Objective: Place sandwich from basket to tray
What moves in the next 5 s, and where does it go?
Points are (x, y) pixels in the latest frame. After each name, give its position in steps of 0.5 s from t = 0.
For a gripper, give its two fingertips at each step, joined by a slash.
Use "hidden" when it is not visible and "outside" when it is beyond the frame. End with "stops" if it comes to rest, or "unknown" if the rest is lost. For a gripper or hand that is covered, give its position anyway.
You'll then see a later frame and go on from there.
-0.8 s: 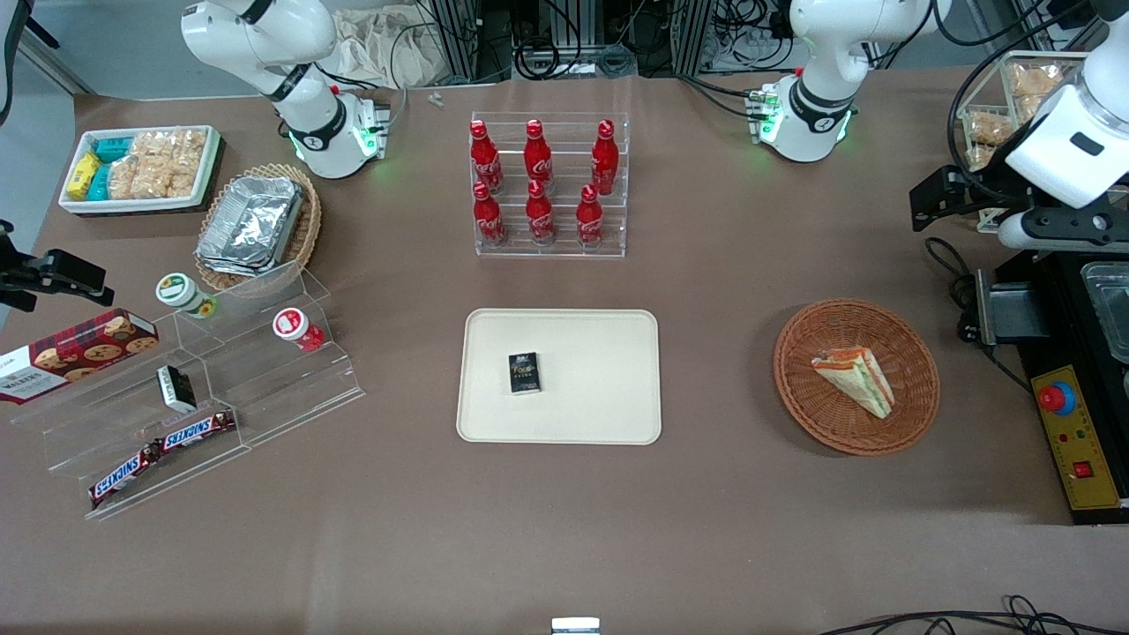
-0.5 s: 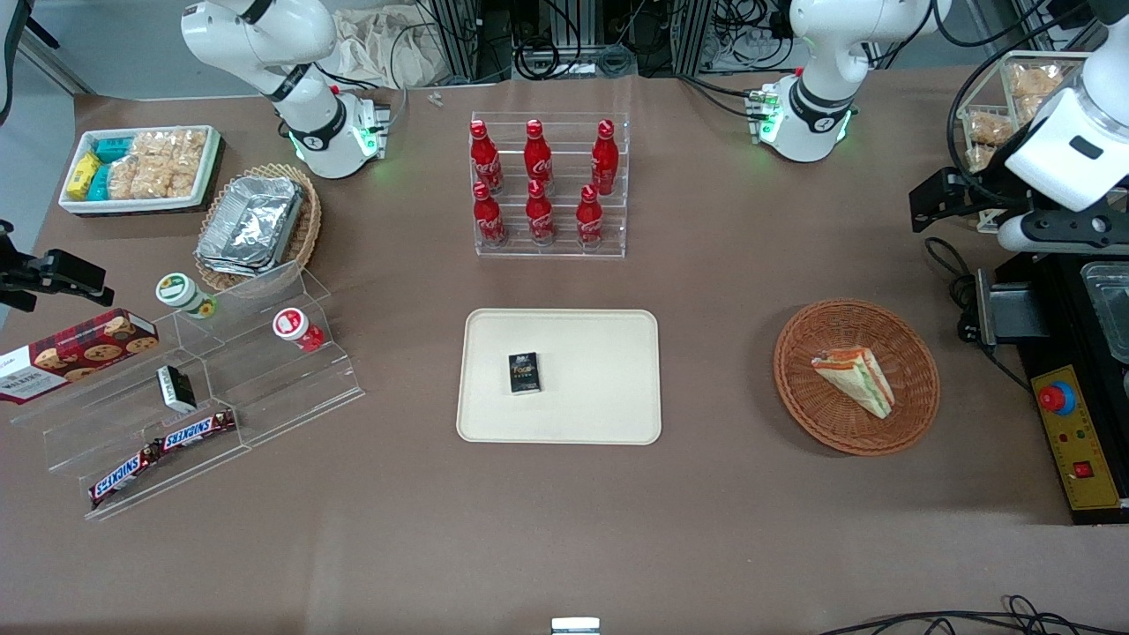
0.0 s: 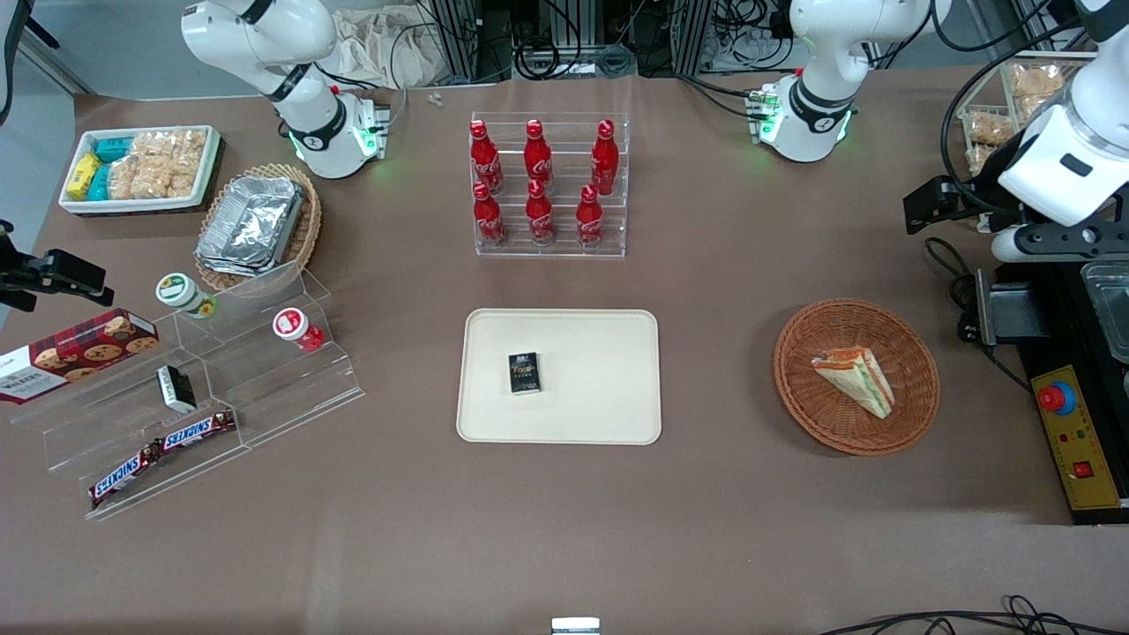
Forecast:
wrapped triangular sandwich: (856, 379) (856, 379) (856, 379) (856, 379) (856, 379) (856, 379) (856, 379) (856, 379) (866, 365) (861, 348) (807, 336)
gripper: (911, 238)/(984, 236) (900, 254)/(968, 241) (891, 299)/(947, 278) (878, 334)/(924, 306) (857, 365)/(894, 331) (842, 383)/(873, 349) (850, 391)/(877, 356) (847, 392)/(871, 361) (857, 386)/(867, 374) (856, 347)/(869, 336) (799, 330)/(809, 325)

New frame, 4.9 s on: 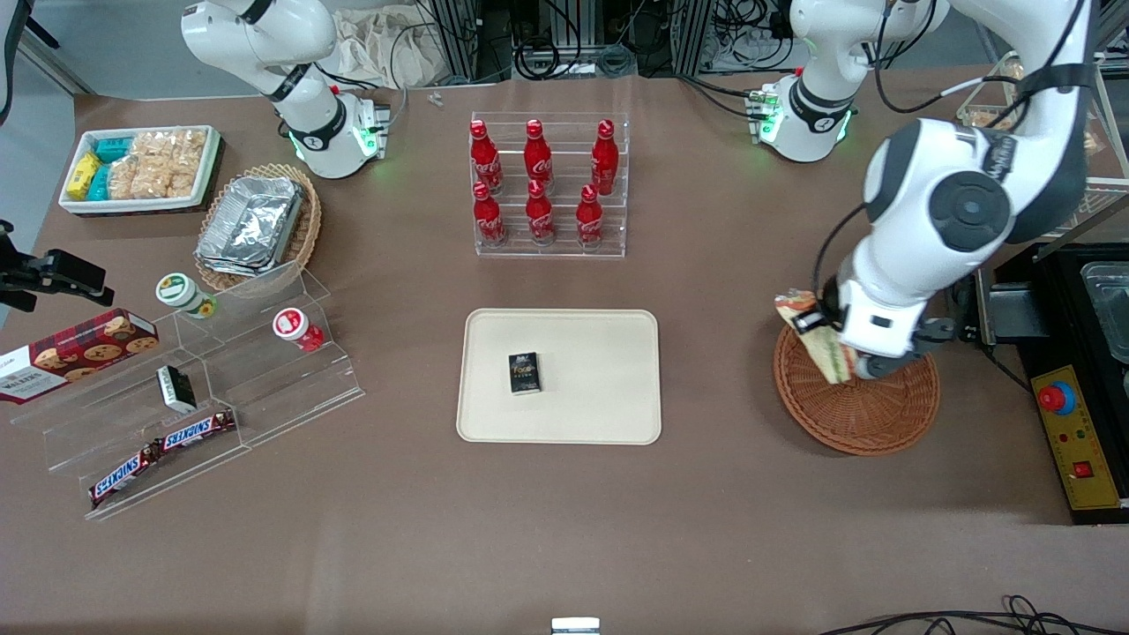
wrapped triangular sandwich: (819, 335) (739, 342) (667, 350) (646, 368) (637, 376) stops
gripper: (811, 332)/(821, 327) (723, 317)/(735, 317) (655, 329)/(665, 330) (643, 354)/(653, 355) (629, 362)/(639, 364) (626, 366)/(649, 369) (619, 371)/(668, 374) (678, 342)/(736, 340) (766, 305)/(831, 299) (870, 238)/(941, 233) (920, 207)/(991, 198)

